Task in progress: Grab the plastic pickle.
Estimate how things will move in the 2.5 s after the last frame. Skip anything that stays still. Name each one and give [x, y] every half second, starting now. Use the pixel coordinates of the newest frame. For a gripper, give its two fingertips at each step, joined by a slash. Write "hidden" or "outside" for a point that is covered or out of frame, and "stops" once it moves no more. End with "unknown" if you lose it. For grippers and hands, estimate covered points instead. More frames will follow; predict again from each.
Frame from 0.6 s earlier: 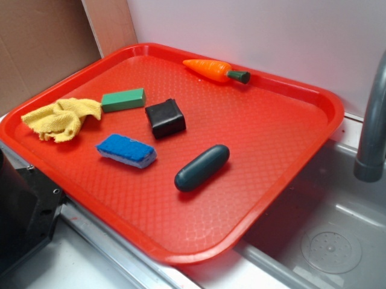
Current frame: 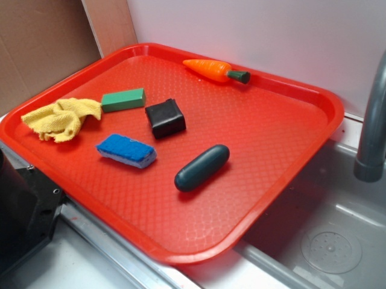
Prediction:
dark green plastic pickle: [202, 168] [202, 168] [202, 168] [200, 162] [197, 152] [193, 142]
robot's right gripper: outside [58, 31]/[103, 29] [137, 98]/[186, 95] [182, 149]/[232, 158] [200, 174]/[241, 186] [188, 165]/[216, 176]

